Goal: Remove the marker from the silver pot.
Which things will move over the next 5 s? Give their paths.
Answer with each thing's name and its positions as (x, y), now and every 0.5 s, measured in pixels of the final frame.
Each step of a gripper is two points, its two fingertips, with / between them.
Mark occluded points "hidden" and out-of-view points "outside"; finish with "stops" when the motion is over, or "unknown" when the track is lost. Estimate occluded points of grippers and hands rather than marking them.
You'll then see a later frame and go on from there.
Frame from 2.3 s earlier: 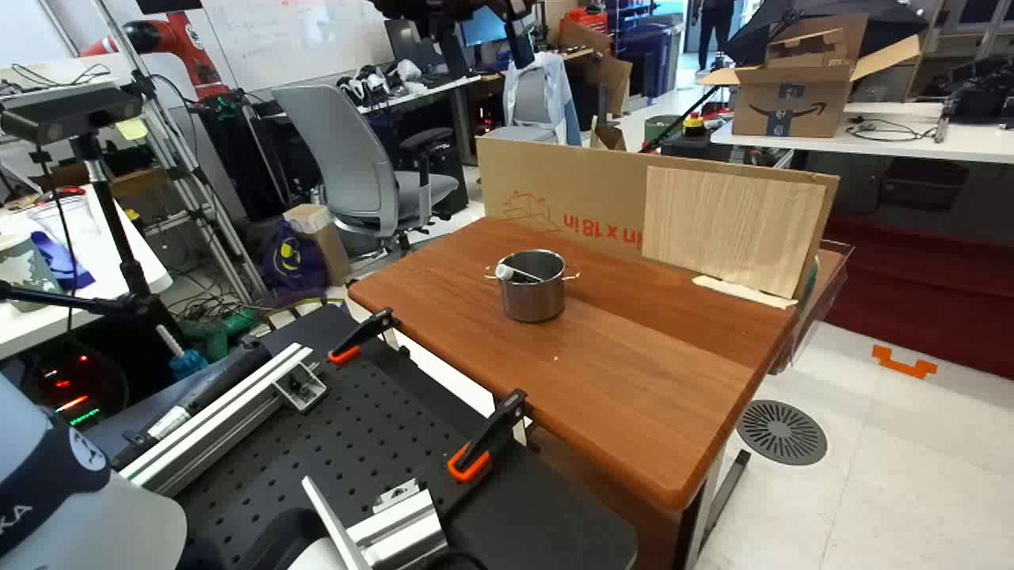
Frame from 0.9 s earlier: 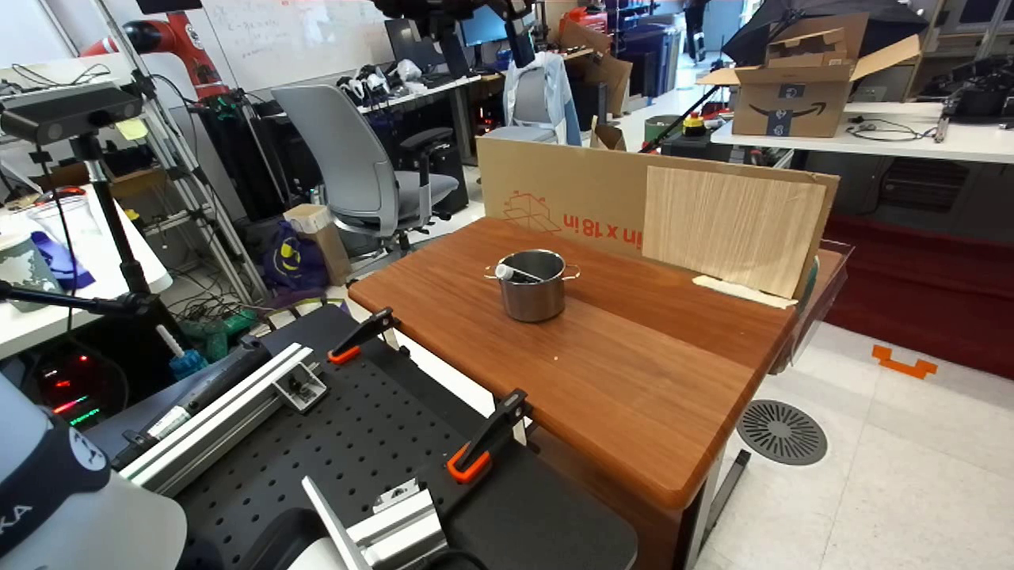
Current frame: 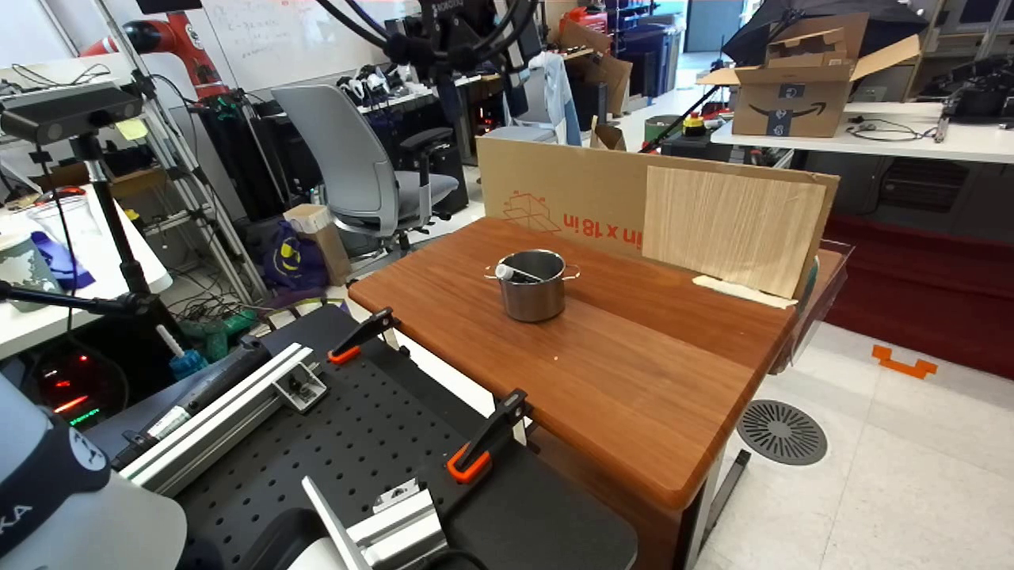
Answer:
gripper: (520, 113)/(460, 118) (510, 184)/(449, 178) (516, 222)/(455, 211) (522, 258)/(465, 243) (522, 276)/(467, 259) (522, 278)/(471, 262) (512, 284)/(480, 273) (497, 281)/(494, 280) (507, 283)/(487, 277) (527, 274)/(479, 261) (523, 280)/(486, 270)

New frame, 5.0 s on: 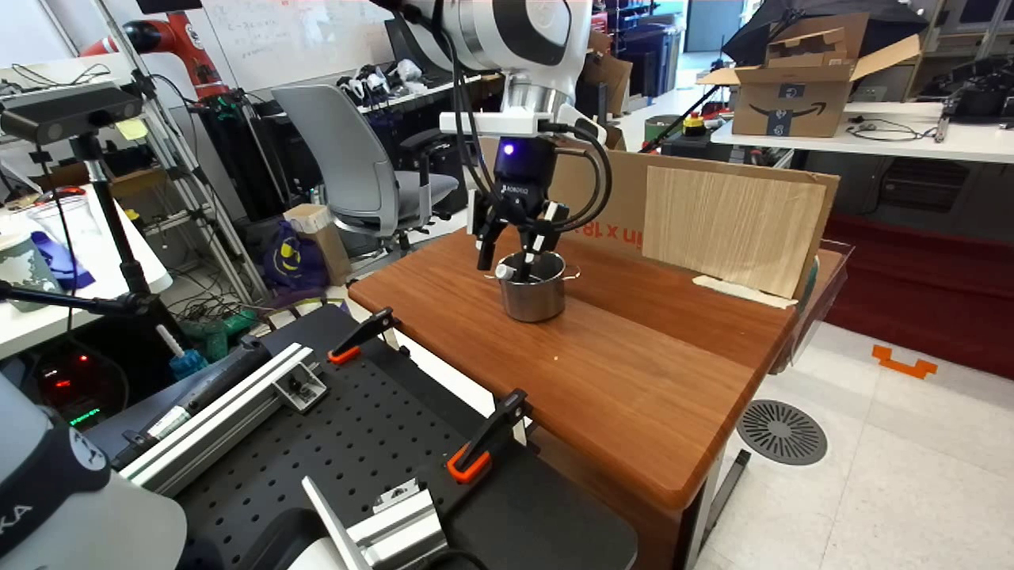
white marker with black cap: (521, 277) (521, 278) (516, 267) (503, 237) (490, 207) (458, 216) (464, 225) (477, 236) (486, 246) (494, 256) (500, 260)
gripper: (523, 280)/(486, 270) (510, 282)/(498, 279) (514, 272)/(502, 269) (510, 232)/(497, 230) (475, 204)/(461, 202) (442, 213)/(429, 212) (458, 228)/(447, 226) (469, 240)/(458, 238) (476, 260)/(466, 258) (483, 273)/(473, 271) (495, 276)/(471, 271)

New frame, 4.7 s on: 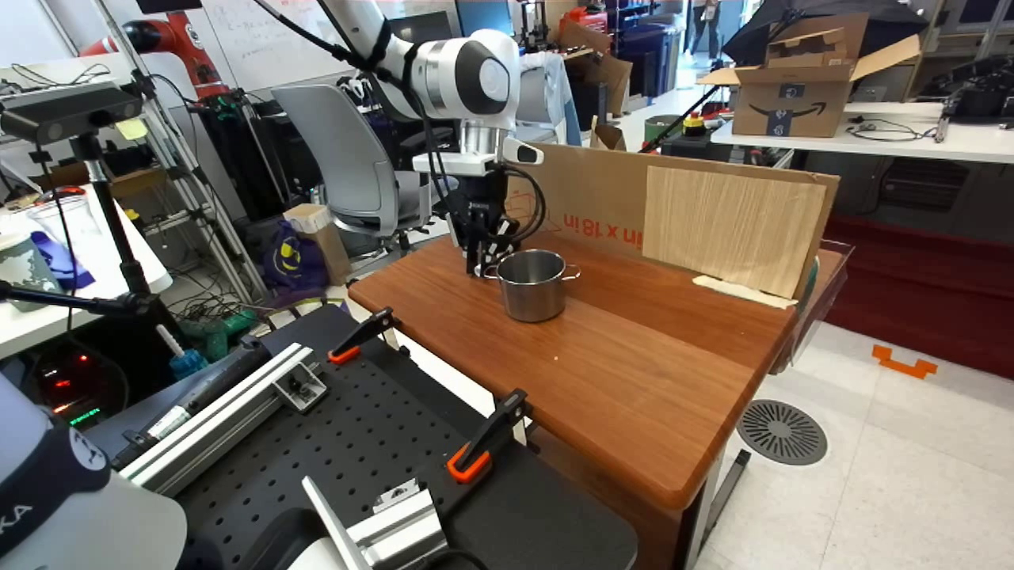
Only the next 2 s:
gripper: (485, 276)/(474, 273) (499, 275)/(466, 269) (499, 270)/(461, 263) (488, 229)/(448, 226) (481, 222)/(440, 219)

